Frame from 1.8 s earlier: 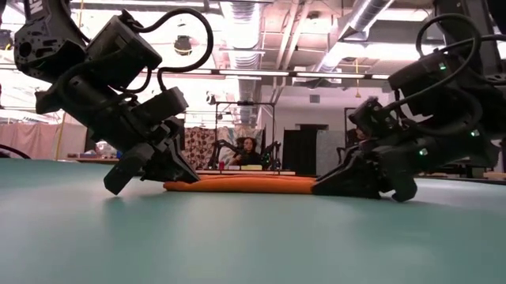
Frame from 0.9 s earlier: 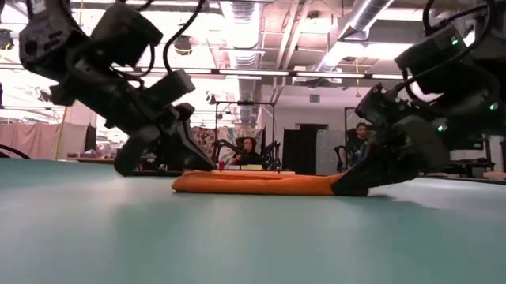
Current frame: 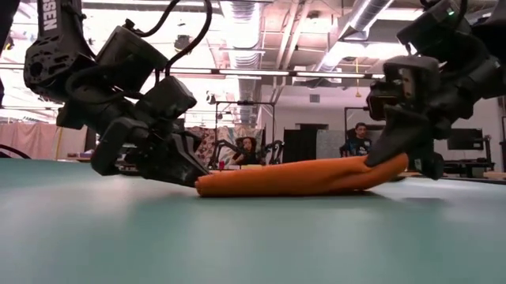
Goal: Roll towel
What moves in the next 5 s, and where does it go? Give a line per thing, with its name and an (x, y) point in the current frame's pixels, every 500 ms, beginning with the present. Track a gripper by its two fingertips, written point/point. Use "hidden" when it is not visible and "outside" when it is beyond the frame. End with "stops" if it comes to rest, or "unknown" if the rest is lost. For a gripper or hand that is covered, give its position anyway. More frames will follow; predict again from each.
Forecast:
orange towel: (304, 177) (296, 174) (300, 173) (304, 173) (307, 174) (310, 175) (319, 176) (327, 177) (335, 171) (337, 176) (338, 175)
left gripper: (204, 189)/(212, 177) (212, 191)/(213, 181) (201, 194)/(195, 158) (228, 173)/(221, 155) (249, 158)/(243, 154) (249, 163)/(250, 160) (257, 171)/(258, 169) (265, 180)/(266, 177) stops
right gripper: (367, 165)/(373, 163) (354, 163)/(361, 163) (356, 174)/(361, 171) (358, 176)/(363, 173) (360, 177)/(364, 174) (360, 177)/(364, 174) (363, 174)/(368, 171) (367, 171)/(372, 169) (378, 155)/(384, 153) (387, 159)/(392, 157) (372, 133)/(379, 132)

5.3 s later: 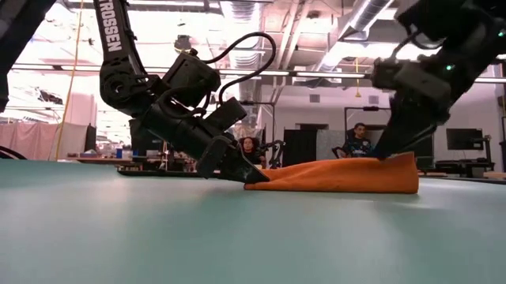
orange towel: (338, 176) (332, 181) (322, 183) (313, 183) (308, 183) (309, 183) (306, 184) (302, 185) (302, 187) (306, 188) (307, 187)
left gripper: (267, 182)/(270, 179) (267, 182)/(270, 179) (251, 184)/(254, 180) (229, 185)/(232, 182) (217, 185)/(220, 182) (221, 180)/(224, 177) (224, 167)/(227, 163) (227, 153)/(231, 149) (234, 160)/(238, 157) (241, 183)/(245, 180) (241, 183)/(245, 180)
right gripper: (375, 158)/(382, 159) (386, 179)/(392, 178) (381, 184)/(388, 184) (375, 173)/(382, 172) (363, 161)/(369, 160) (350, 160)/(356, 160) (351, 170)/(356, 169) (351, 180)/(356, 178) (353, 186)/(358, 182) (364, 162)/(367, 158) (376, 156)/(375, 144)

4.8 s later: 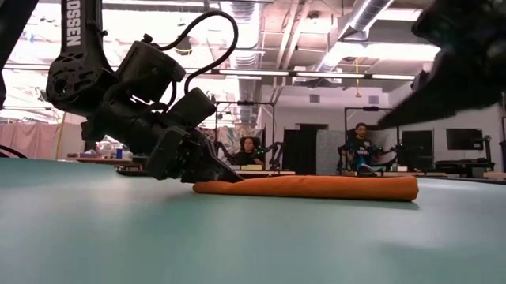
orange towel: (307, 187) (307, 187) (307, 187) (310, 186) (317, 187) (324, 188) (339, 185) (345, 174) (340, 172) (340, 173) (343, 176)
left gripper: (241, 183)/(245, 180) (241, 183)/(245, 180) (241, 183)/(244, 180) (232, 184)/(240, 179) (228, 183)/(240, 177) (244, 175)/(250, 170) (241, 188)/(253, 176) (242, 188)/(246, 176) (244, 191)/(245, 180) (244, 192)/(245, 181) (231, 184)/(234, 177)
right gripper: (377, 127)/(379, 122) (373, 200)/(369, 177) (367, 197)/(371, 182) (371, 194)/(376, 186) (385, 193)/(390, 185) (395, 194)/(400, 185) (410, 190)/(416, 183) (418, 168)/(426, 166) (416, 166)/(423, 164) (416, 174)/(423, 170) (418, 178)/(424, 174)

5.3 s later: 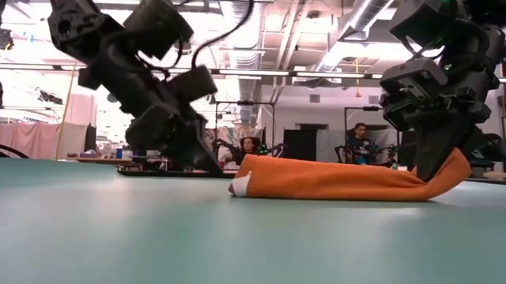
orange towel: (346, 180) (342, 180) (342, 183) (338, 182) (334, 182) (325, 183) (314, 185) (310, 185) (306, 185) (306, 184) (295, 184)
left gripper: (219, 176)/(223, 174) (268, 110)/(271, 106) (263, 181)/(271, 178) (261, 182)/(269, 179) (260, 182)/(266, 180) (256, 136)/(262, 133) (253, 79)/(256, 75) (259, 139)/(262, 130) (247, 181)/(250, 176) (248, 187)/(251, 184) (237, 183)/(240, 180)
right gripper: (421, 181)/(428, 177) (415, 180)/(421, 176) (408, 173)/(414, 170) (391, 143)/(395, 137) (373, 114)/(376, 104) (362, 140)/(365, 132) (351, 179)/(355, 174) (348, 187)/(351, 183) (343, 169)/(347, 165) (323, 131)/(321, 127) (307, 143)/(309, 138)

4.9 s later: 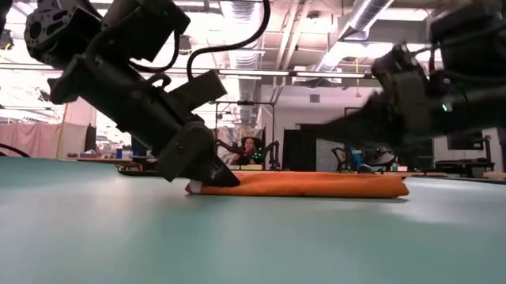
left gripper: (237, 185)/(240, 182) (237, 174)/(240, 169) (256, 155)/(259, 148) (244, 178)/(247, 174) (214, 50)/(216, 46) (168, 6)/(171, 3) (153, 35)/(156, 32) (146, 74)/(149, 71) (141, 95)/(143, 91) (137, 87)/(139, 83) (132, 87)/(134, 83)
right gripper: (310, 134)/(312, 129) (294, 178)/(293, 172) (294, 178)/(293, 172) (297, 175)/(295, 169) (323, 68)/(327, 54) (395, 25)/(397, 15) (407, 39)/(407, 32) (401, 61)/(400, 56) (397, 76)/(395, 71) stops

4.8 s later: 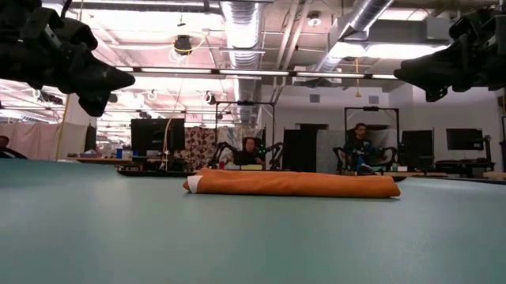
left gripper: (133, 82)/(135, 78) (130, 95)/(133, 91) stops

